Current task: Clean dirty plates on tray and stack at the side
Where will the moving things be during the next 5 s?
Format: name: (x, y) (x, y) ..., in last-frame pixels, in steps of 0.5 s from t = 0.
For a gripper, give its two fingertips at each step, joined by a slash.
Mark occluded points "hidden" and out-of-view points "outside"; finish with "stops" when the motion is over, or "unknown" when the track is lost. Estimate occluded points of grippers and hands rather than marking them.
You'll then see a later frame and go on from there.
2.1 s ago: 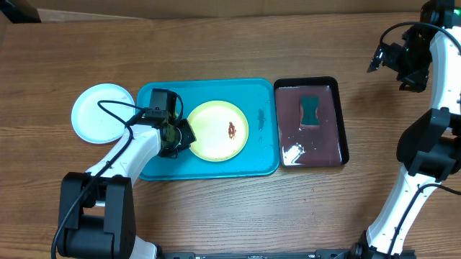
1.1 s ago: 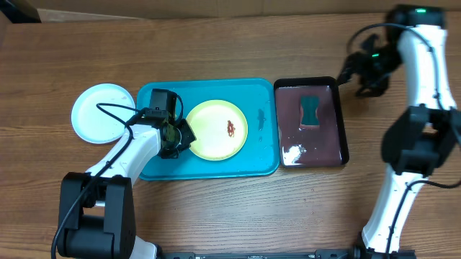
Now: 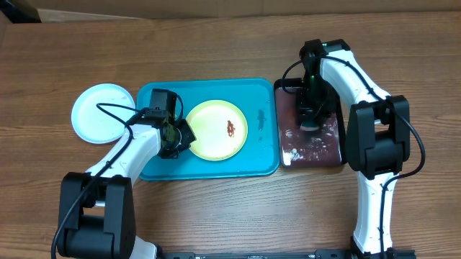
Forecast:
robot's right gripper: (301, 122)/(317, 122) (304, 112)/(307, 113) (304, 106)/(305, 107) (298, 118)/(324, 118) (308, 129)/(312, 129) (300, 119)/(320, 120) (300, 118)/(316, 118) (301, 120)/(316, 120) (301, 120)/(315, 120) (301, 122)/(314, 122) (309, 120)/(309, 120)

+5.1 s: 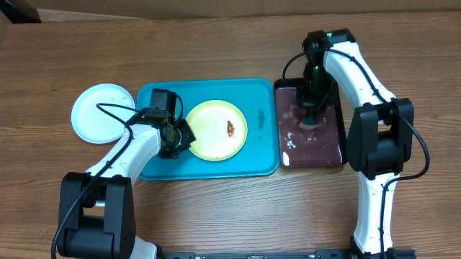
green sponge: (309, 115) (312, 109) (311, 110) (310, 103) (309, 94) (292, 99) (265, 113) (239, 127) (233, 129) stops
robot's right gripper: (309, 116)/(310, 116) (311, 110)/(312, 110) (307, 112)/(308, 112) (309, 112)/(310, 112) (309, 104)/(309, 104) (287, 87)/(288, 87) (243, 106)/(244, 106) (236, 120)/(237, 120) (234, 126)/(240, 123) (233, 128)/(241, 122) (235, 126)/(238, 125)

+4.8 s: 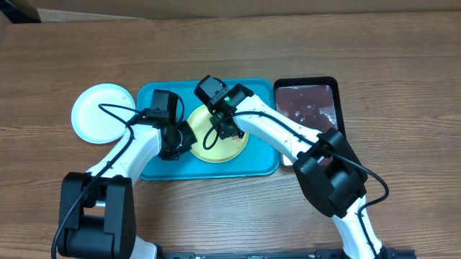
green sponge: (232, 129) (232, 130) (233, 132) (232, 134) (229, 134) (230, 134) (229, 131) (226, 126) (222, 120) (217, 127) (216, 133)
robot's right gripper: (232, 127)/(238, 123) (236, 126)/(236, 126) (235, 126)/(235, 126) (232, 130)/(232, 130) (220, 141)/(235, 135) (227, 138)/(237, 133) (232, 134)/(232, 134) (224, 138)/(224, 138) (227, 119)/(227, 119) (217, 135)/(217, 135) (218, 138)/(218, 138)

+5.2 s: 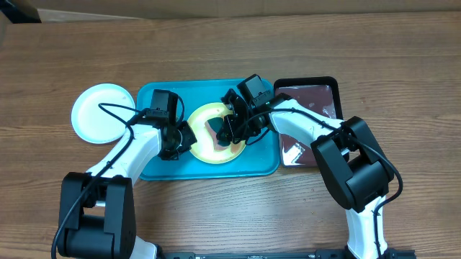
yellow plate: (218, 133) (218, 133) (218, 133) (218, 132) (218, 132) (218, 132) (218, 132) (216, 131) (218, 101) (269, 85) (297, 81)
green sponge: (218, 133) (253, 122) (288, 110) (317, 103) (323, 113) (326, 118) stops
robot's left gripper: (187, 146)/(187, 146) (187, 146)/(187, 146) (187, 146)/(187, 146) (187, 145)/(187, 145) (187, 144)/(187, 144) (185, 145)/(189, 143) (184, 146)/(187, 143) (187, 144)/(187, 144) (186, 107)/(186, 107) (236, 85)/(236, 85) (265, 81)/(265, 81)
robot's right gripper: (220, 138)/(221, 138) (231, 128)/(231, 128) (262, 110)/(262, 110) (321, 107)/(322, 107) (327, 119)/(327, 119) (313, 112)/(333, 111) (337, 88)/(367, 92) (360, 86)/(395, 95) stops

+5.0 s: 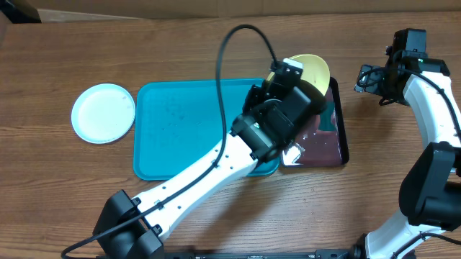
yellow plate: (297, 81) (315, 72) (316, 68) (319, 77) (296, 80) (224, 85) (124, 87) (83, 102) (94, 108) (103, 113) (103, 113)
robot's left gripper: (265, 81)/(265, 81) (285, 68)/(286, 68) (293, 62)/(293, 62) (296, 71)/(296, 71) (271, 77)/(271, 77) (197, 81)/(197, 81) (82, 117)/(82, 117) (66, 130)/(66, 129) (68, 136)/(82, 113) (109, 114)/(131, 93) (130, 108)/(154, 90)

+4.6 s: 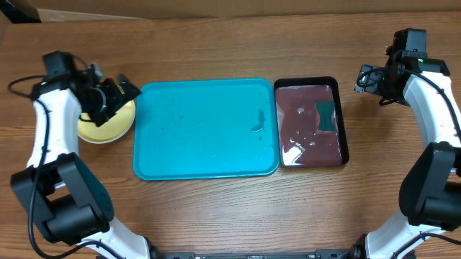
robot's left gripper: (117, 111)/(140, 91) (130, 108)/(154, 90) (130, 108)/(154, 90) (130, 108)/(154, 90) (130, 108)/(154, 90) (130, 108)/(155, 90) (130, 108)/(155, 90) (130, 108)/(155, 90) (130, 108)/(155, 90) (132, 108)/(156, 90) (143, 80)/(181, 78)
robot's right gripper: (360, 86)/(395, 95) (360, 86)/(395, 95) (356, 85)/(392, 93) (302, 77)/(348, 66) (390, 138)/(450, 130) (350, 141)/(394, 132) (331, 148)/(367, 143) stops

